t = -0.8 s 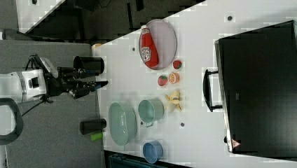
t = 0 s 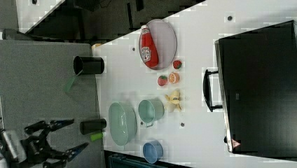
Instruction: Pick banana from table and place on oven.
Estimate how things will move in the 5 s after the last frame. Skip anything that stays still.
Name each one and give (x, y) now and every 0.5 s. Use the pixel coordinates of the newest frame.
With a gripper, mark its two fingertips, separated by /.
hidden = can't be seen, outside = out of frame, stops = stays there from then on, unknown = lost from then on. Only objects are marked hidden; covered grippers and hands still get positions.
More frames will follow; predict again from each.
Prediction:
yellow peeled plush banana: (174, 101) (174, 101) (174, 101) (174, 101) (174, 100) (167, 97) (153, 92) (141, 91) (131, 92) (165, 92) (219, 92)
black two-finger robot gripper: (74, 121)/(89, 143) (112, 107)/(124, 127) (144, 95)/(155, 111) (160, 97)/(170, 110) (168, 99)/(176, 109) (163, 98)/(171, 104) (149, 95)/(157, 99) (137, 94)/(146, 98) (126, 94)/(136, 100) (159, 96)/(169, 103) (214, 98)/(223, 105)

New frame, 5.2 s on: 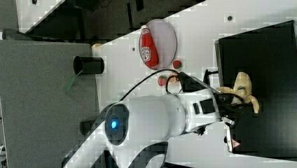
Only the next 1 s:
yellow peeled plush banana: (241, 92) (245, 94) (247, 95)
black two-finger robot gripper: (236, 98)/(245, 106) (238, 99)/(251, 106) (215, 103)/(227, 108)

